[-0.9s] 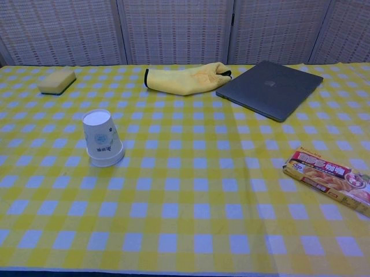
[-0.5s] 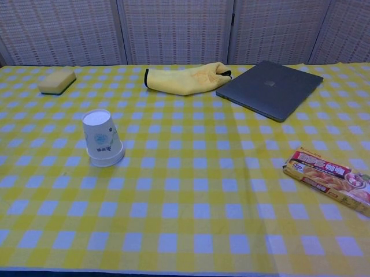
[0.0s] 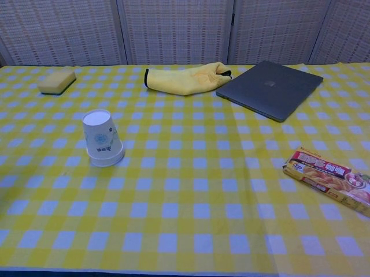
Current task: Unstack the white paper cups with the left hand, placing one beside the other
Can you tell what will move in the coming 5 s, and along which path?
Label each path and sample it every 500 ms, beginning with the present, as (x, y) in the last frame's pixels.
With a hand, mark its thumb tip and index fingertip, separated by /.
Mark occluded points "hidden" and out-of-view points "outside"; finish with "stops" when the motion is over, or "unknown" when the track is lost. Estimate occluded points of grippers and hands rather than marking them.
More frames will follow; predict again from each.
white paper cup with blue flower: (102, 135) (102, 135) (102, 135) (102, 135) (102, 135) (102, 135) (101, 136) (99, 128) (86, 103) (59, 101) (50, 125)
left robot hand: outside (37, 127)/(82, 91) (60, 127)/(99, 96) (72, 131)/(107, 104) (82, 132)/(111, 110) (90, 130)/(113, 115) (89, 128)/(110, 115) (86, 119)/(107, 105) (71, 93)/(94, 79) (41, 92)/(65, 77) (34, 119)/(57, 103)

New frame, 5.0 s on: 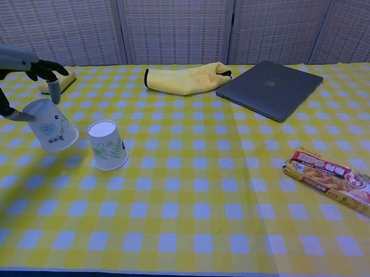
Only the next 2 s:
white paper cup with blue flower: (50, 125) (52, 137) (54, 144) stops
left robot hand: (34, 119)/(57, 103) (36, 130)/(57, 116) (39, 140)/(60, 123) (24, 119)/(63, 76) outside

